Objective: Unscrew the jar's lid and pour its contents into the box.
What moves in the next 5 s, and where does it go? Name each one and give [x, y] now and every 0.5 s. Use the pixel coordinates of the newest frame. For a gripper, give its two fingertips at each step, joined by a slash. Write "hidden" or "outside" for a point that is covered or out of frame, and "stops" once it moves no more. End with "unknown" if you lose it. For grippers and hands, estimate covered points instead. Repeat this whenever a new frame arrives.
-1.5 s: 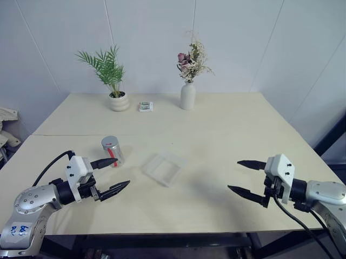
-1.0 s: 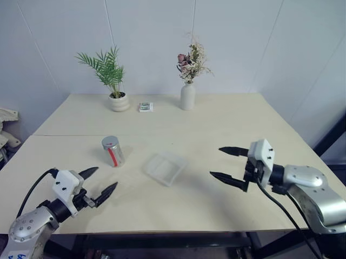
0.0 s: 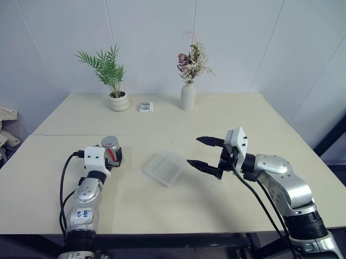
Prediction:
silver jar with red stripe: [112, 152] [123, 153] [134, 154] [152, 152] [159, 155] [159, 156] [158, 157] [163, 165] [169, 172] [167, 170] [165, 167]
silver lid with red arrow: [110, 142] [120, 142] [131, 142] [150, 139] [157, 142] [158, 143] [157, 144] [163, 152] [169, 159] [166, 157] [164, 154]
left gripper: [101, 146]/[121, 147] [115, 145]/[133, 149] [130, 145]/[145, 151] [151, 143]/[164, 152] [157, 146]/[169, 156] [158, 147]/[170, 157] [157, 147]/[169, 159] [163, 155]/[174, 169] [170, 161]/[180, 178] [168, 159]/[178, 174] [165, 156]/[176, 170]
right gripper: [196, 139]/[187, 160] [189, 133]/[178, 154] [183, 128]/[170, 149] [174, 127]/[158, 145] [166, 129]/[150, 147] [162, 133]/[148, 149] [158, 137]/[148, 149] [152, 144]/[149, 164] [147, 148]/[150, 176] [152, 142]/[149, 168] [157, 138]/[151, 162]

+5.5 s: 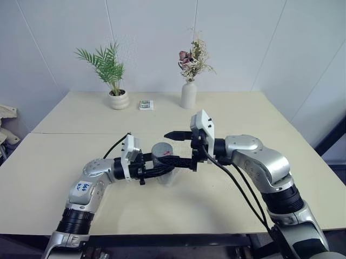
right gripper: [164, 136]/[157, 159] [185, 129]/[177, 148] [164, 136]/[156, 158] [161, 134]/[153, 155] [166, 130]/[157, 151] [165, 132]/[156, 153] [157, 136]/[148, 158] [159, 137]/[151, 158] [182, 132]/[173, 149] [180, 134]/[172, 152] [152, 137]/[144, 159]

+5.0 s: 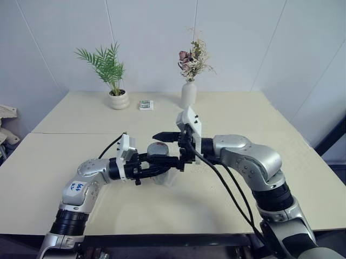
silver jar with red stripe: [159, 164] [159, 164] [159, 164] [159, 165] [159, 165] [159, 165] [158, 165] [158, 166] [152, 158] [146, 153] [141, 148]
silver lid with red arrow: [158, 150] [158, 150] [157, 149] [157, 151] [157, 151] [157, 151] [157, 150] [172, 110] [229, 140] [243, 159] [243, 162]
left gripper: [159, 154]/[171, 167] [159, 154]/[171, 167] [159, 153]/[170, 166] [159, 154]/[170, 167] [159, 154]/[170, 167] [159, 154]/[170, 167] [159, 154]/[170, 167] [159, 156]/[169, 169] [152, 149]/[164, 161] [147, 143]/[158, 155] [141, 139]/[153, 149]
right gripper: [152, 137]/[144, 159] [155, 135]/[146, 155] [165, 135]/[157, 155] [188, 129]/[179, 146] [165, 133]/[157, 153] [157, 139]/[149, 158] [153, 140]/[147, 155] [168, 101]/[161, 110] [229, 133]/[219, 139] [238, 151]/[228, 160] [225, 150]/[217, 167]

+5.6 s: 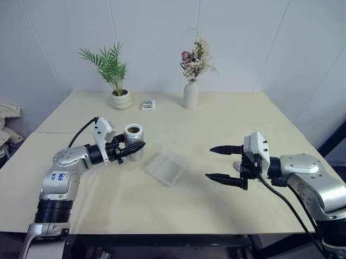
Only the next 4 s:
silver jar with red stripe: [134, 143] [141, 134] [153, 134] [171, 145] [161, 121] [92, 142] [93, 150] [97, 154] [99, 156]
left gripper: [134, 134]/[146, 143] [143, 127]/[150, 139] [155, 129]/[161, 139] [170, 141]/[181, 145] [159, 114]/[172, 126] [83, 134]/[101, 136] [76, 143]/[97, 146] [72, 148]/[95, 152] [65, 154]/[91, 160]
right gripper: [210, 149]/[205, 174] [211, 155]/[205, 177] [211, 152]/[203, 172] [211, 147]/[201, 164] [210, 148]/[200, 166] [192, 146]/[184, 168] [189, 148]/[182, 170] [191, 149]/[184, 171] [196, 152]/[190, 174]

